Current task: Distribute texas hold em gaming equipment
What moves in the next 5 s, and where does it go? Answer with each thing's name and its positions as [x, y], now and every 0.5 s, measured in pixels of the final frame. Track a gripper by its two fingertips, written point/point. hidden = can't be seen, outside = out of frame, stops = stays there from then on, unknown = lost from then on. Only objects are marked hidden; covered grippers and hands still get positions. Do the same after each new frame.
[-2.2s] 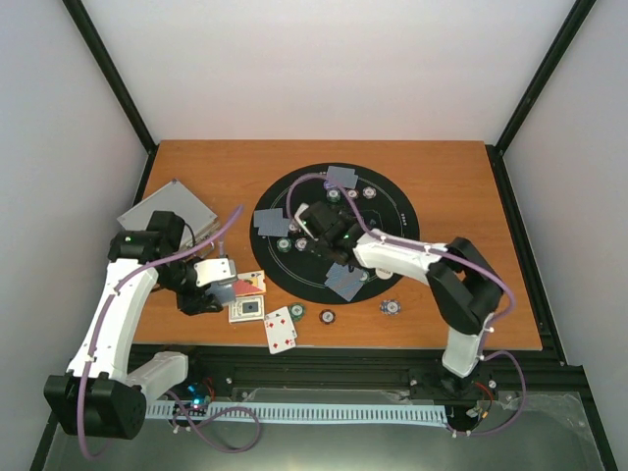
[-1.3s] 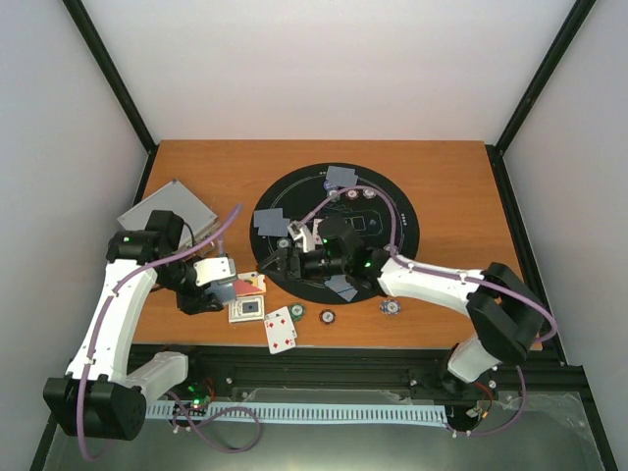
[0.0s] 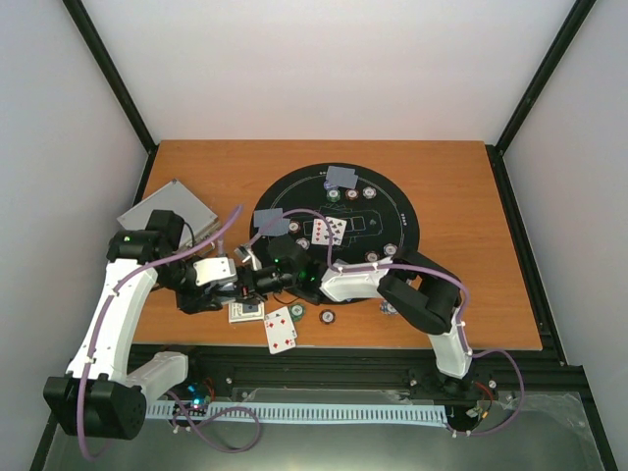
playing card with black pips: [223, 287] [230, 285] [248, 271] [293, 242] hidden hidden hidden [345, 231] hidden [345, 231] [345, 231]
robot's right gripper: [213, 292]/[223, 297] [226, 286]/[233, 290] [245, 276]/[246, 276] [294, 218]/[295, 218] [344, 204]/[344, 204] [344, 219]/[344, 217] [338, 234]/[350, 217] [316, 204]/[352, 191] [260, 255]/[283, 256] [228, 288]/[247, 291] [213, 299]/[230, 303]

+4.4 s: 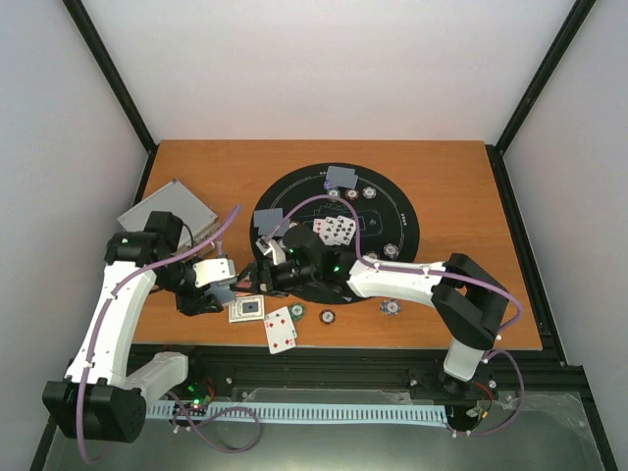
blue-backed playing card: [222, 288] [222, 288] [222, 288] [222, 288] [228, 286] [242, 277] [274, 260] [338, 223] [364, 214] [360, 221] hidden
robot's right gripper: [230, 287]/[250, 290] [215, 298]/[232, 302] [206, 299]/[221, 305] [217, 293]/[227, 298] [226, 288]/[233, 291] [235, 283]/[238, 284] [264, 265]/[265, 266] [349, 215]/[349, 216] [361, 214]/[363, 215] [366, 215]/[381, 222] [300, 244]/[320, 250]

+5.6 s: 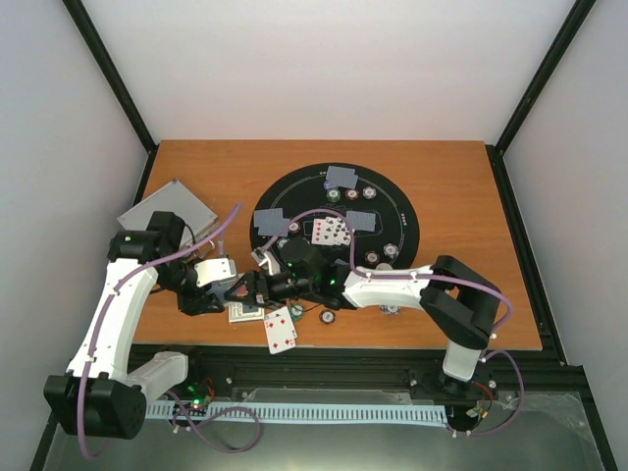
blue-backed playing card: [223, 287] [223, 287] [227, 288] [245, 322] [252, 344] stops
blue-backed playing card: hidden hidden hidden [223, 287] [223, 289] [223, 289] [225, 288] [233, 283] [246, 276] [287, 253] [349, 228]
robot's right gripper: [225, 297]/[242, 302] [212, 296]/[227, 302] [228, 287]/[239, 292] [247, 279]/[249, 280] [239, 282]/[252, 288] [213, 299]/[226, 304] [214, 297]/[223, 302] [231, 287]/[236, 290] [239, 283]/[240, 283] [276, 266]/[277, 266] [365, 223]/[366, 224]

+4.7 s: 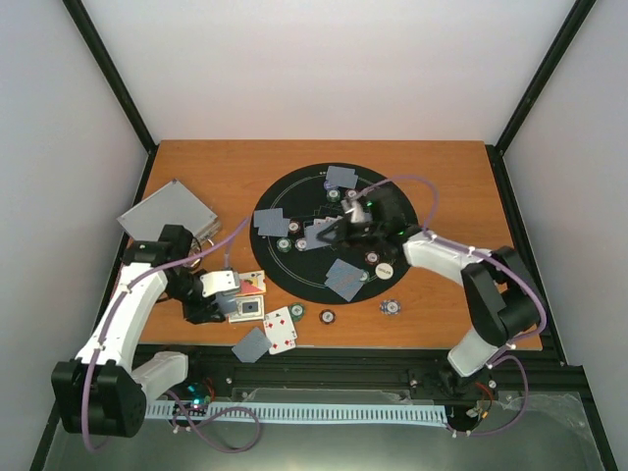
deck of blue-backed cards: [227, 299] [235, 293] [242, 289] [244, 292] [240, 295] [237, 296] [231, 300] stops
blue-backed playing card: [320, 235] [378, 222] [380, 212] [379, 217] [377, 220] stops
robot's left gripper: [221, 302]/[224, 319] [230, 297]/[233, 312] [236, 290]/[239, 305] [236, 291]/[239, 307] [233, 289]/[238, 313] [231, 279]/[238, 310] [218, 248]/[236, 277] [193, 223]/[227, 231] [193, 222]/[226, 223] [183, 215]/[218, 213] [182, 216]/[217, 213]
robot's right gripper: [318, 237]/[319, 237] [377, 223]/[378, 224] [375, 214]/[376, 215] [375, 218]/[378, 221] [377, 218]/[385, 226] [378, 216]/[392, 229] [387, 211]/[413, 228] [442, 231]/[476, 248] [448, 230]/[484, 244] [426, 220]/[463, 222] [423, 219]/[459, 221]

